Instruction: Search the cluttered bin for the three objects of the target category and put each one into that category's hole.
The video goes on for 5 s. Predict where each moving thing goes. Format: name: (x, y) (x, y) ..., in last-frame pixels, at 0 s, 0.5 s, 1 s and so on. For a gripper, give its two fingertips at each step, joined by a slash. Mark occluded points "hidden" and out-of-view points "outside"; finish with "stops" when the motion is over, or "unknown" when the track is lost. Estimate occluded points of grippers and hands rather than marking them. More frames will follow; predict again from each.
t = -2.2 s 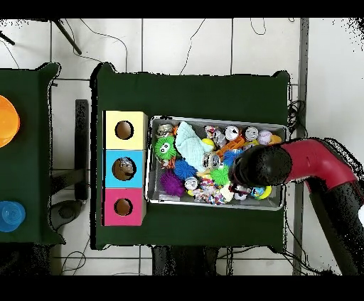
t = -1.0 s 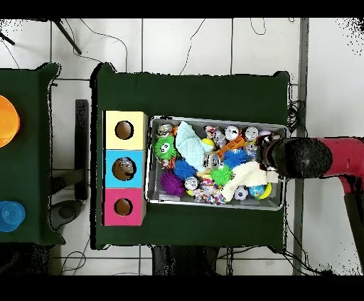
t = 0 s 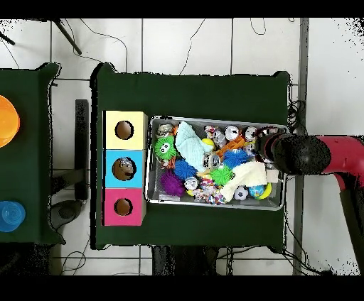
crushed clear plastic bottle: (254, 150) (254, 150) (254, 150) hidden hidden hidden hidden hidden hidden (263, 153) (265, 154)
gripper: (255, 147)/(254, 135) (255, 143)/(254, 131) (249, 137)/(249, 125) (232, 135)/(231, 123) (232, 135)/(230, 124) (240, 136)/(237, 126) (233, 143)/(229, 132) (245, 147)/(242, 136) (257, 148)/(254, 138) (264, 150)/(263, 139) (271, 150)/(271, 139)

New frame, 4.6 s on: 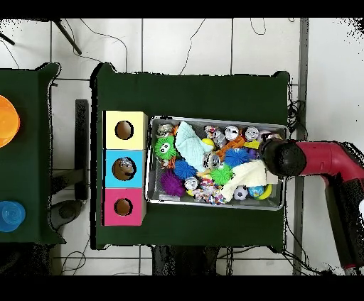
gripper: (266, 150)/(265, 139) (272, 150)/(271, 139) (272, 151)/(272, 140) (266, 154)/(265, 143) (258, 152)/(257, 140) (261, 151)/(261, 139) (264, 154)/(264, 142) (261, 158)/(261, 147) (260, 160)/(260, 149) (266, 156)/(266, 145) (269, 155)/(269, 144)

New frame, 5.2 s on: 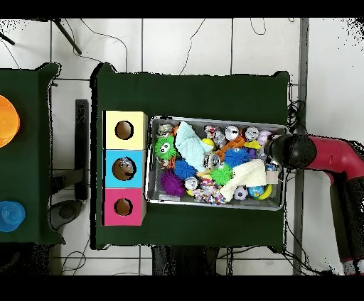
crushed clear plastic bottle: (264, 152) (264, 152) (264, 152) (264, 152) (265, 152) (267, 152) (275, 152) hidden hidden hidden hidden
gripper: (268, 155)/(269, 144) (262, 155)/(262, 145) (264, 155)/(264, 144) (265, 153)/(265, 144) (266, 153)/(266, 144) (268, 151)/(268, 146) (276, 147)/(276, 147) (272, 149)/(272, 149) (250, 153)/(250, 153) (232, 159)/(232, 159) (214, 162)/(214, 162)

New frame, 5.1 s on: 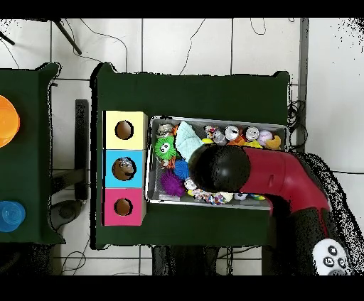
gripper: (209, 164)/(209, 164) (190, 166)/(190, 166) (168, 165)/(168, 165) (150, 171)/(150, 171) (141, 173)/(141, 173) (131, 169)/(131, 169) (123, 161)/(123, 161) (131, 163)/(131, 163) (136, 164)/(136, 164) (132, 162)/(132, 162) (131, 163)/(131, 163)

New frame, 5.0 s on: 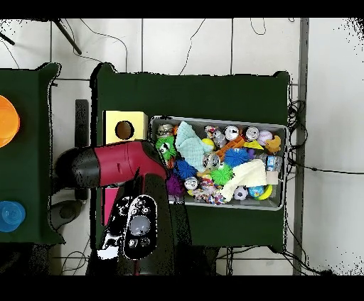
gripper: (131, 163)/(131, 163) (132, 163)/(132, 163) (132, 163)/(132, 163) (132, 168)/(139, 159) (138, 170)/(145, 160) (144, 166)/(152, 157) (181, 165)/(192, 157) (211, 171)/(223, 164) (199, 169)/(210, 161) (197, 169)/(207, 160) (220, 174)/(229, 165)

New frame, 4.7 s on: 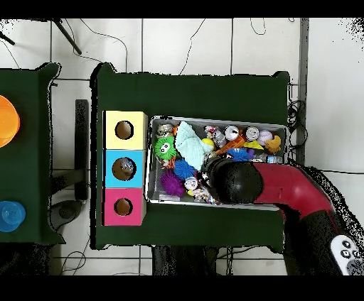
gripper: (211, 171)/(221, 163) (225, 177)/(233, 168) (226, 183)/(230, 172) (230, 185)/(232, 173) (238, 184)/(239, 171) (250, 180)/(251, 168) (257, 177)/(257, 165) (259, 166)/(259, 154) (248, 157)/(247, 145) (232, 153)/(229, 143) (235, 160)/(234, 149)

